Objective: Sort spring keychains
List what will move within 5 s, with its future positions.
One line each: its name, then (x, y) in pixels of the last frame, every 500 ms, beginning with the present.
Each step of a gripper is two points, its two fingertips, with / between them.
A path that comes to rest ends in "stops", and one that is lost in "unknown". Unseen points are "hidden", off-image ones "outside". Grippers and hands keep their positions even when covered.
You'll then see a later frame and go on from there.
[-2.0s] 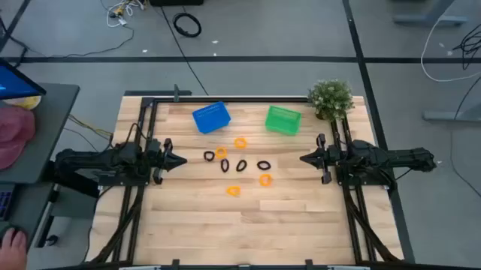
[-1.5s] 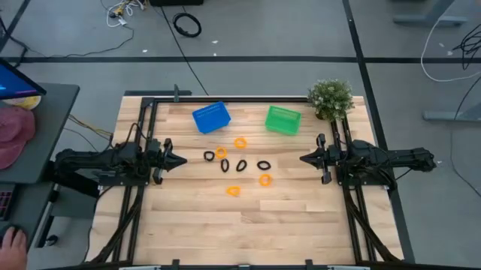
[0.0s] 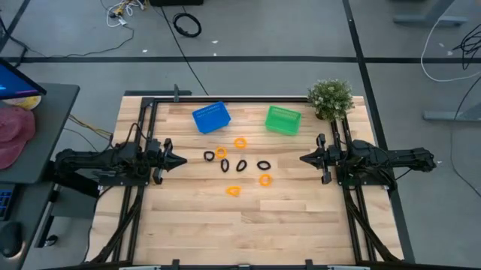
robot's left gripper: (187, 161)/(187, 162) (186, 153)/(186, 153) (164, 132)/(164, 133) (161, 117)/(161, 117) (168, 111)/(168, 111) (193, 117)/(194, 118) (200, 128)/(200, 129) (198, 125)/(199, 128) (197, 128)/(198, 130) stops
robot's right gripper: (299, 160)/(299, 159) (306, 152)/(306, 151) (335, 131)/(335, 130) (319, 107)/(319, 106) (303, 114)/(303, 113) (278, 125)/(279, 120) (261, 129)/(262, 123) (248, 138)/(249, 132) (255, 149)/(258, 140) (260, 153)/(263, 144) (260, 159)/(264, 150)

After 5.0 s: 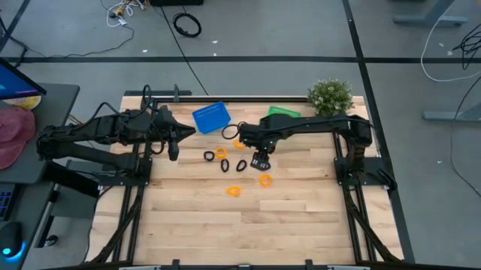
black spring keychain: (264, 165) (264, 165) (264, 165) (264, 166) (265, 165) (265, 165) (268, 160) (272, 150) (275, 128) (279, 107) (288, 119)
robot's right gripper: (260, 159)/(264, 150) (256, 158)/(263, 152) (254, 160)/(261, 155) (256, 163)/(263, 158) (259, 162)/(259, 162) (260, 161)/(260, 161) (268, 154)/(268, 154) (270, 146)/(270, 146) (261, 113)/(261, 113) (282, 101)/(282, 101) (289, 115)/(289, 115)

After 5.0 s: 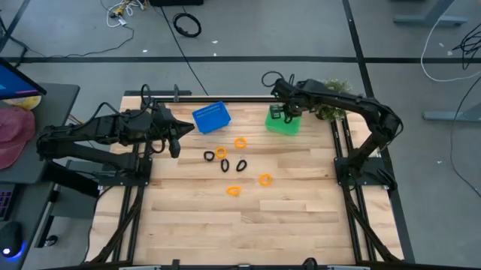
black spring keychain: (288, 119) (288, 122) (289, 126) (289, 127) (286, 128) hidden hidden hidden hidden hidden (286, 128)
robot's right gripper: (289, 115)/(289, 115) (292, 121)/(292, 121) (289, 121)/(289, 121) (286, 124)/(286, 124) (284, 125)/(288, 124) (280, 116)/(286, 113) (284, 116)/(284, 116) (293, 159)/(293, 159) (278, 174)/(278, 168) (270, 179)/(269, 170) (272, 184)/(270, 177)

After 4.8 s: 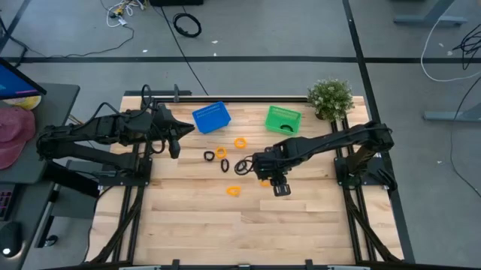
orange spring keychain: (265, 180) hidden hidden hidden hidden hidden hidden hidden hidden hidden (279, 100)
robot's right gripper: (272, 182)/(271, 175) (273, 185)/(271, 178) (272, 185)/(270, 178) (270, 181)/(269, 177) (271, 184)/(269, 179) (271, 182)/(270, 179) (269, 175)/(269, 175) (268, 160)/(268, 160) (277, 134)/(277, 134) (276, 110)/(276, 110) (275, 101)/(275, 101)

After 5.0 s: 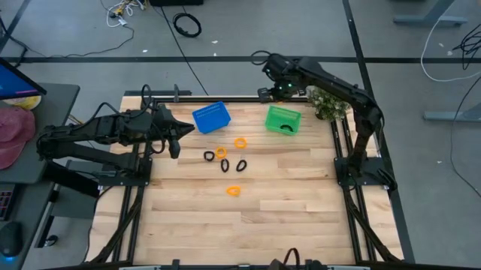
orange spring keychain: (279, 100) (244, 120) (224, 114) (204, 108) (200, 116) (196, 120) (196, 120) (192, 121) (185, 116) (188, 98) (198, 76)
robot's left gripper: (194, 126)/(195, 128) (194, 126)/(195, 128) (196, 123)/(197, 125) (196, 111)/(197, 113) (198, 114)/(197, 121) (203, 113)/(201, 127) (199, 118)/(199, 120) (197, 117)/(196, 118) (184, 121)/(184, 122) (191, 86)/(192, 86) (197, 73)/(198, 73)
robot's right gripper: (275, 101)/(275, 101) (248, 124)/(248, 124) (223, 126)/(223, 126) (211, 113)/(211, 113) (205, 119)/(205, 119) (203, 123)/(203, 123) (203, 124)/(203, 124) (219, 126)/(218, 118) (258, 128)/(257, 118) (257, 112)/(259, 104) (258, 109)/(260, 102)

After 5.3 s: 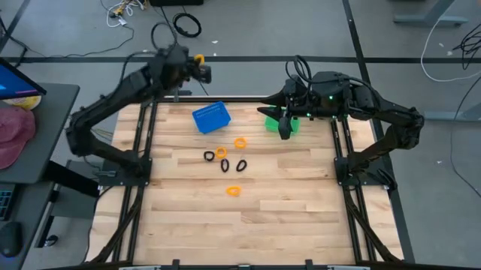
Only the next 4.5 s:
orange spring keychain: (198, 60) (209, 79) (208, 102) (206, 113) (210, 114) (213, 114) (214, 117) (215, 120) stops
robot's left gripper: (199, 60)/(200, 60) (206, 82)/(207, 82) (211, 102)/(211, 103) (208, 115)/(209, 115) (215, 113)/(216, 114) (218, 111)/(218, 112) (218, 116)/(218, 117) (217, 117)/(218, 120) (213, 115)/(217, 123) (209, 105)/(214, 114)

